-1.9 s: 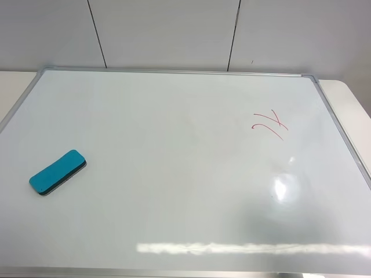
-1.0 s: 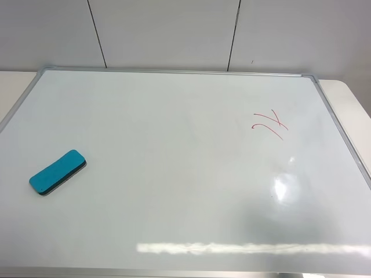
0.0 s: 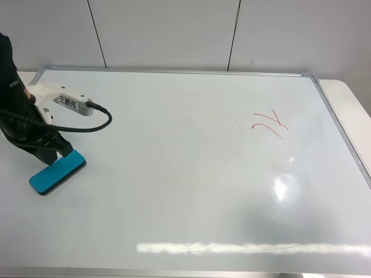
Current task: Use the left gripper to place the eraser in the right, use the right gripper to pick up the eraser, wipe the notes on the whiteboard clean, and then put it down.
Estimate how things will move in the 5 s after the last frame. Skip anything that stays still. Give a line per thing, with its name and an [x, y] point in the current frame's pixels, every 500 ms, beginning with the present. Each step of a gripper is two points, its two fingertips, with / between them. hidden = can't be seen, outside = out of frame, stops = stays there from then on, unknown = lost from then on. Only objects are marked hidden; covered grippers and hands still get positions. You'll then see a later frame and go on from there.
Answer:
blue whiteboard eraser: [58, 173] [58, 173] [80, 174] [132, 173] [204, 179] [263, 170] [285, 165] stops
left gripper: [50, 165]/[56, 160] [58, 174]/[62, 170] [81, 175]/[86, 171] [132, 174]/[137, 171] [204, 180]/[209, 177] [263, 170]/[267, 168] [286, 166]/[290, 163] [304, 115]/[309, 113] [163, 74]/[167, 73] outside outside

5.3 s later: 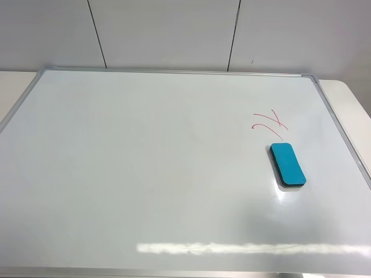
right gripper: outside outside outside outside outside outside outside outside [283, 143]/[334, 145] [276, 151]/[326, 152] [267, 162]/[313, 162]

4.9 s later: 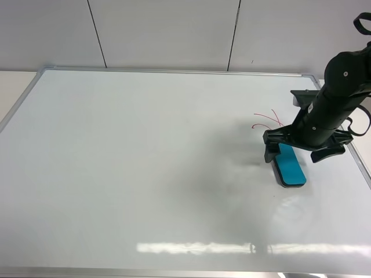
blue whiteboard eraser: [288, 165] [288, 165] [290, 167] [277, 143] [268, 122] [281, 119] [295, 117] [274, 121] [227, 131] [267, 140] [287, 131]
right gripper: [267, 162]/[314, 162] [267, 164]/[311, 164] [278, 171]/[304, 170] [265, 148]/[290, 146] [257, 127]/[280, 124] [271, 124]/[294, 122] [285, 122]/[307, 119] [264, 127]/[286, 122] [218, 136]/[239, 131] [257, 144]/[279, 143] [276, 135]/[298, 136]

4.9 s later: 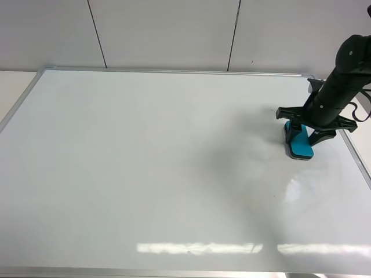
blue whiteboard eraser: [299, 140] [251, 105] [275, 107] [283, 108] [237, 106] [235, 102] [245, 127] [260, 170] [264, 181] stops
right gripper: [288, 143]/[311, 145] [242, 109]/[262, 109] [266, 110]/[286, 110] [274, 111]/[294, 110] [228, 110]/[248, 108] [225, 107]/[247, 104] [234, 131]/[258, 131] [247, 173]/[274, 175] [248, 184]/[280, 187] [269, 144]/[315, 155] outside

